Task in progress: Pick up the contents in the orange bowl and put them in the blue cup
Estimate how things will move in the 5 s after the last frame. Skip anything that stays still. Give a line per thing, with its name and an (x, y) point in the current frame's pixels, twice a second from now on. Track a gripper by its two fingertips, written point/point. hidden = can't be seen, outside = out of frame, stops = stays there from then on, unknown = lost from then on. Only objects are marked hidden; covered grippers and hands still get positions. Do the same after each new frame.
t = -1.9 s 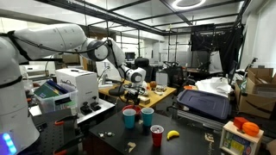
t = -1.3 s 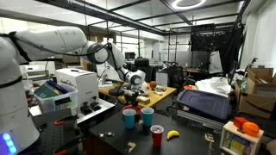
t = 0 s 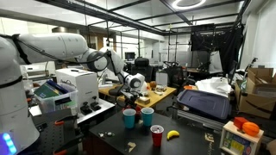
gripper: (130, 113)/(125, 108) (131, 113)/(126, 109) (131, 114)/(127, 111) (131, 112)/(130, 111) (130, 112)/(130, 111) (130, 110)/(130, 110) (133, 109)/(132, 108) (134, 113)/(130, 110) (132, 113)/(126, 109) (132, 112)/(124, 108) (132, 112)/(123, 107)

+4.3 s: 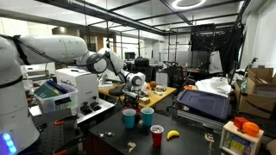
gripper: (132, 113)/(124, 108) (132, 112)/(123, 107) (132, 112)/(124, 108) (134, 112)/(125, 109) (133, 112)/(124, 109) (133, 113)/(124, 110) (134, 113)/(125, 111) (135, 114)/(126, 111) (135, 114)/(126, 111) (132, 114)/(128, 113) (130, 113)/(130, 113)

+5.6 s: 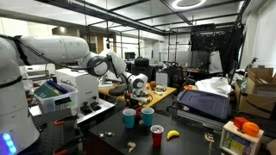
gripper: (130, 112)/(130, 112) (131, 113)/(127, 112) (134, 114)/(126, 111) (136, 114)/(127, 112) (137, 114)/(128, 111) (134, 111)/(125, 108) (132, 111)/(124, 108) (129, 112)/(120, 108) (127, 110)/(119, 107) (126, 108)/(118, 105) (132, 111)/(123, 108)

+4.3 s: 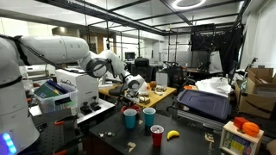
gripper: (126, 109)/(118, 105) (130, 110)/(121, 107) (134, 110)/(125, 108) (135, 111)/(127, 109) (137, 111)/(129, 110) (139, 112)/(130, 111) (139, 111)/(130, 111) (137, 112)/(129, 111) (134, 114)/(130, 114) (134, 114)/(130, 113) (134, 108)/(130, 107)

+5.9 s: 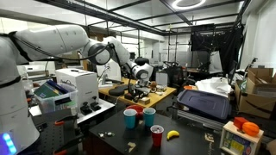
gripper: (137, 101)/(133, 100) (140, 100)/(136, 98) (141, 101)/(138, 99) (140, 102)/(136, 100) (134, 106)/(131, 103) (131, 109)/(127, 106) (131, 110)/(127, 106) (133, 111)/(126, 103) (135, 106)/(126, 99) (142, 93)/(133, 87) (159, 80)/(148, 76)

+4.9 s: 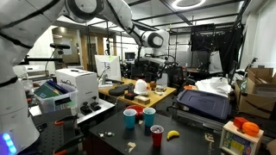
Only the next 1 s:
gripper: (154, 84)/(143, 80) (170, 72)/(157, 70) (173, 70)/(160, 68)

